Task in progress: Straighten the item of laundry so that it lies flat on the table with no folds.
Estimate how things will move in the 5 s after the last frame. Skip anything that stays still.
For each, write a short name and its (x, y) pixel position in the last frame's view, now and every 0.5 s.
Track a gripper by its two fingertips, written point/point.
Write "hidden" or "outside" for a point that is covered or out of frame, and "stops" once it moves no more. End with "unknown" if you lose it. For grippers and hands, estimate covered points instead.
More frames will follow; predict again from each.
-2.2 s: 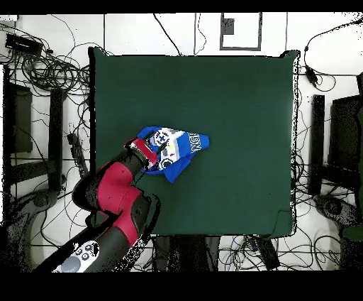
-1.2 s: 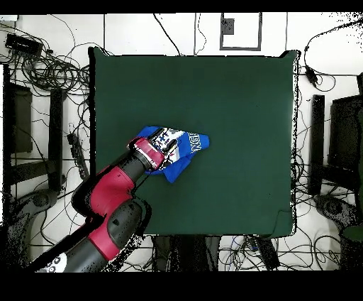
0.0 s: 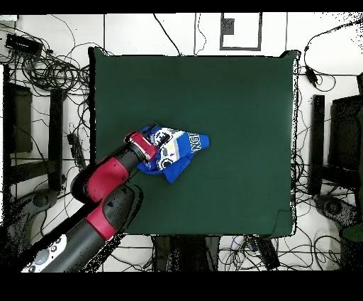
gripper: (160, 125)/(169, 133) (154, 121)/(163, 129) (149, 123)/(158, 130) (152, 131)/(160, 139) (148, 134)/(155, 141) (139, 136)/(147, 143) (133, 138)/(141, 145) (132, 141)/(140, 148) (135, 144)/(142, 151) stops

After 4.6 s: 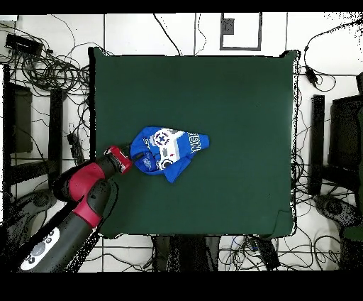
blue printed T-shirt: (167, 150) (167, 150) (167, 150) (170, 152) (177, 147) (194, 141) (188, 150) (198, 154) (198, 157) (177, 157) (200, 141)
gripper: (135, 144)/(142, 152) (136, 146)/(139, 150) (139, 150)/(139, 150) (147, 155)/(147, 155) (162, 152)/(162, 152) (188, 142)/(188, 142) (183, 160)/(183, 160) (177, 176)/(177, 176) (188, 174)/(188, 174) (175, 172)/(175, 172) (193, 154)/(193, 154)

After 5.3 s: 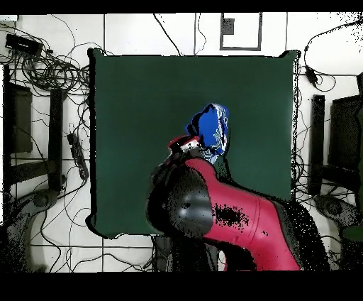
blue printed T-shirt: (210, 133) (211, 138) (219, 140) (230, 138) (249, 139) (272, 138) (263, 132) (249, 128) (239, 132) (222, 137) (206, 143)
gripper: (202, 144)/(202, 144) (208, 146)/(208, 146) (216, 149)/(216, 149) (234, 149)/(234, 149) (264, 149)/(264, 149) (289, 147)/(289, 147) (276, 142)/(276, 142) (251, 140)/(251, 140) (230, 148)/(230, 148) (198, 157)/(198, 157) (174, 165)/(174, 165)

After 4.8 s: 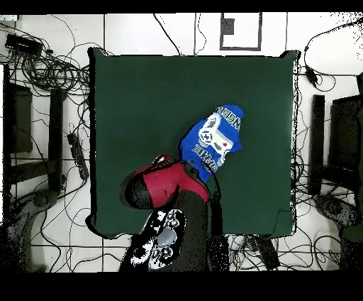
blue printed T-shirt: (210, 141) (200, 145) (194, 147) stops
gripper: (184, 162)/(184, 162) (164, 163)/(164, 163) (162, 159)/(162, 159) (161, 152)/(169, 160) (153, 152)/(160, 161) (154, 147)/(162, 158) (176, 131)/(183, 143) (222, 109)/(229, 122) (226, 103)/(233, 114) (220, 114)/(227, 123) (222, 125)/(228, 133)

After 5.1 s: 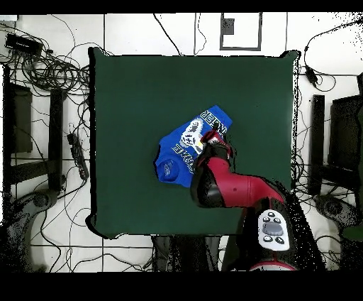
gripper: (220, 125)/(226, 133) (209, 125)/(216, 133) (203, 130)/(210, 137) (205, 129)/(212, 136) (209, 131)/(216, 138) (219, 143)/(225, 150) (222, 153)/(228, 160) (222, 152)/(228, 159) (223, 154)/(228, 159) (227, 158)/(227, 158) (228, 158)/(228, 158)

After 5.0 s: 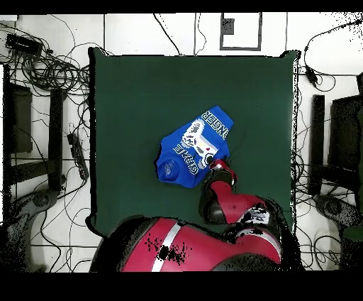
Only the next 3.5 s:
gripper: (228, 158)/(228, 158) (244, 153)/(244, 153) (250, 152)/(251, 152) (242, 148)/(249, 156) (231, 147)/(238, 154) (221, 151)/(228, 159) stops

